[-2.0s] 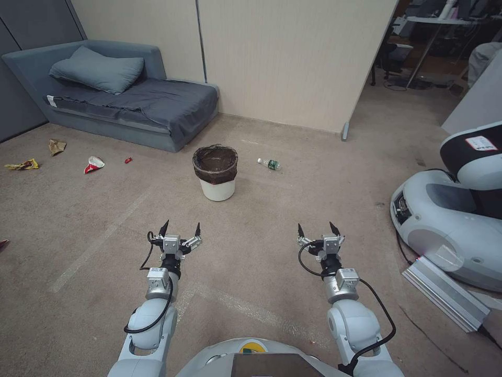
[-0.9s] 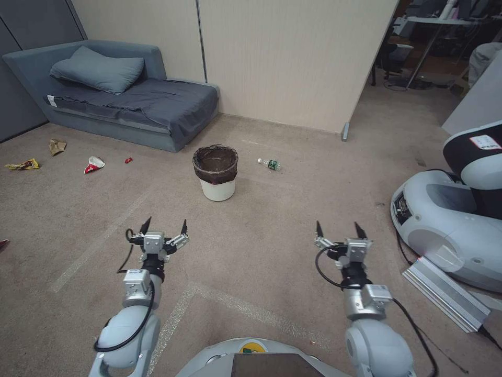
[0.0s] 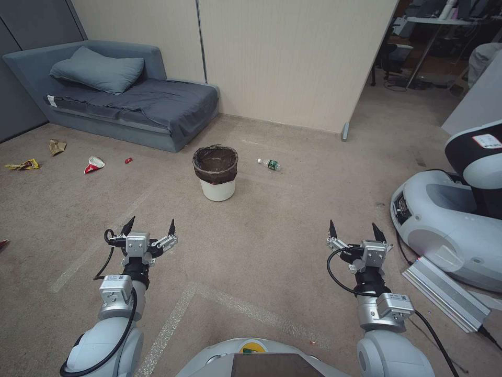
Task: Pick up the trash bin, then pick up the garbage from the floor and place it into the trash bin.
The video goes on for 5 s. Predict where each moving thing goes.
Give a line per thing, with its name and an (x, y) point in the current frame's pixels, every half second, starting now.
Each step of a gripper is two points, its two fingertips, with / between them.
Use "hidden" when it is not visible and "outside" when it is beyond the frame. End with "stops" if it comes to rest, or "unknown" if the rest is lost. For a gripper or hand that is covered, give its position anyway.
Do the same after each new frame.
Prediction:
white trash bin with dark liner: (216, 172) (216, 173) (215, 179) (213, 190) (210, 203) (208, 219) (206, 235) (206, 243) (206, 251) stops
clear plastic bottle with green label: (270, 164) (270, 165) (271, 170) (273, 178) (274, 188) (276, 200) (279, 212) (281, 217) (282, 223) stops
robot's left gripper: (135, 218)/(174, 219) (135, 218)/(174, 219) (135, 218)/(174, 219) (135, 218)/(175, 219) (136, 218)/(175, 219) (136, 217)/(175, 218) (136, 217)/(175, 218) (139, 220)/(177, 220) (152, 232)/(186, 234) (166, 233)/(196, 235) (165, 239)/(195, 240)

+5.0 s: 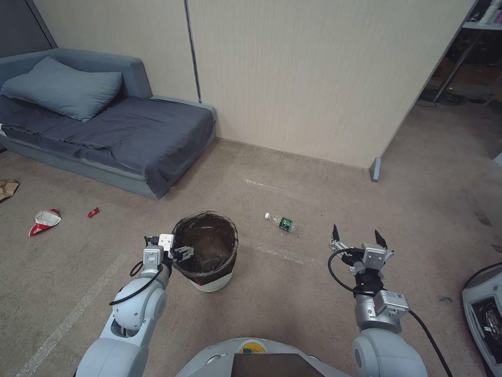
clear plastic bottle with green label: (282, 223) (282, 223) (282, 223) (282, 223) (282, 223) (282, 223) (282, 223) (282, 223) (282, 228) (284, 237) (286, 248)
robot's left gripper: (165, 239)/(195, 240) (160, 245)/(189, 245) (163, 247)/(185, 247) (175, 247)/(180, 247) (179, 247)/(182, 247) (181, 231)/(184, 231) (181, 226)/(184, 226) (179, 224)/(182, 224) stops

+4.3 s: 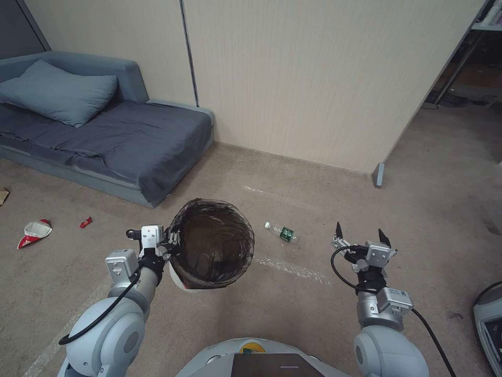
clear plastic bottle with green label: (283, 233) (285, 244) (287, 254) (288, 262) stops
robot's right gripper: (378, 231)/(339, 223) (378, 231)/(338, 223) (378, 231)/(338, 223) (377, 231)/(338, 223) (356, 223)/(322, 220) (335, 219)/(309, 225) (322, 236)/(303, 247) (305, 247)/(288, 259) (299, 257)/(283, 269) (302, 262)/(285, 272) (300, 264)/(285, 273)

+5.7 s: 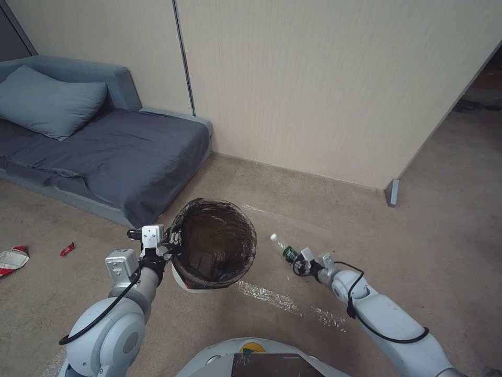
white trash bin with dark liner: (213, 245) (213, 246) (214, 246) (215, 246) (215, 243) (215, 242) (214, 242) (212, 240) (203, 238) (201, 239) (199, 240)
clear plastic bottle with green label: (287, 251) (297, 223) (280, 202) (245, 208) (218, 224) (220, 242) (209, 259) (206, 257) (193, 254) (190, 254) (187, 253)
robot's left gripper: (180, 223)/(182, 223) (180, 223)/(183, 223) (181, 224)/(184, 224) (185, 222)/(188, 222) (185, 221)/(188, 221) (184, 220)/(187, 219) (183, 220)/(186, 219) (179, 219)/(182, 219) (171, 216)/(174, 216) (170, 217)/(173, 217) (167, 217)/(169, 217)
robot's right gripper: (293, 256)/(287, 260) (302, 224)/(295, 228) (288, 204)/(280, 210) (244, 215)/(236, 222) (222, 228)/(214, 236) (233, 219)/(212, 239) (256, 200)/(231, 218) (323, 187)/(290, 200) (350, 213)/(312, 218) (361, 220)/(321, 222) (379, 226)/(337, 228)

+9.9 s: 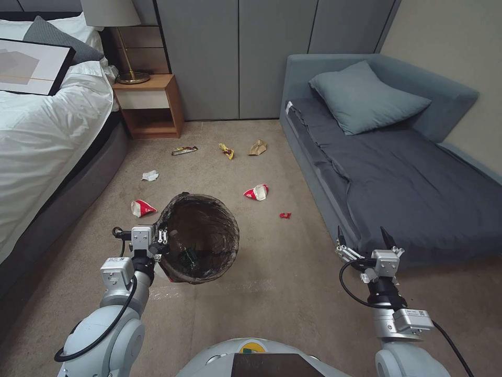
white trash bin with dark liner: (198, 238) (198, 238) (198, 238) (198, 238) (198, 238) (200, 242) (201, 246) stops
clear plastic bottle with green label: (185, 253) (186, 252) (187, 252) (187, 252) (187, 252) (190, 258) (192, 263) stops
robot's left gripper: (164, 218)/(167, 218) (164, 218)/(167, 218) (165, 217)/(168, 217) (165, 218)/(168, 218) (165, 217)/(168, 217) (168, 221)/(170, 221) (169, 225)/(171, 225) stops
robot's right gripper: (381, 229)/(340, 227) (381, 229)/(340, 227) (379, 228)/(338, 227) (377, 228)/(336, 228) (377, 229)/(336, 228) (350, 233)/(317, 233) (325, 242)/(297, 244) (309, 251)/(284, 252) (307, 258)/(282, 259) (306, 267)/(282, 268) (306, 271)/(282, 271)

